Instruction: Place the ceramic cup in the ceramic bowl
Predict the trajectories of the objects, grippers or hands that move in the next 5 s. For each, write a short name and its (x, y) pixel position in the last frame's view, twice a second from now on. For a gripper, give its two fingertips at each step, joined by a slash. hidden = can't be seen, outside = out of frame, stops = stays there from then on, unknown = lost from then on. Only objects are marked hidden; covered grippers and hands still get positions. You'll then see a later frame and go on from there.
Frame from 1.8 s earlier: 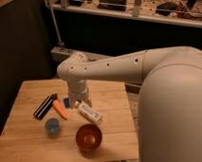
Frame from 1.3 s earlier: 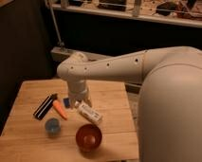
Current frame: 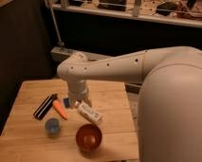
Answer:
robot's right gripper: (71, 107)/(91, 105) (71, 107)/(91, 105) (71, 107)/(91, 105) (71, 107)/(91, 105) (68, 107)/(88, 104) (61, 111)/(81, 106) (55, 115)/(75, 109) (50, 120)/(70, 112) (47, 123)/(67, 114) (46, 127)/(65, 116) (46, 128)/(64, 117)

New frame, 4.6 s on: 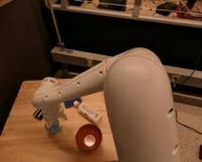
blue-gray ceramic cup: (53, 127) (53, 126) (53, 127) (53, 128) (54, 124) (57, 120) (67, 121) (77, 123) (81, 129) (82, 133) (83, 135)
robot's right gripper: (46, 127)/(64, 117) (47, 128)/(65, 117) (47, 129)/(65, 118) (52, 128)/(62, 121) (56, 123)/(57, 123) (64, 115)/(65, 115) (77, 118)/(78, 117) (84, 120)/(85, 120) (88, 127)/(90, 126) (88, 131)/(89, 130) (89, 131)/(90, 131)

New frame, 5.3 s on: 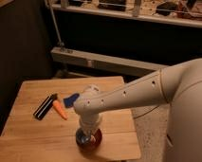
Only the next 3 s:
blue-gray ceramic cup: (84, 136) (82, 137) (84, 138) (88, 139) (88, 138) stops
robot's right gripper: (88, 133)/(90, 132) (80, 137)/(95, 130) (76, 138)/(98, 128) (76, 138)/(98, 128) (75, 132)/(98, 123) (76, 115)/(100, 110) (78, 106)/(100, 102)

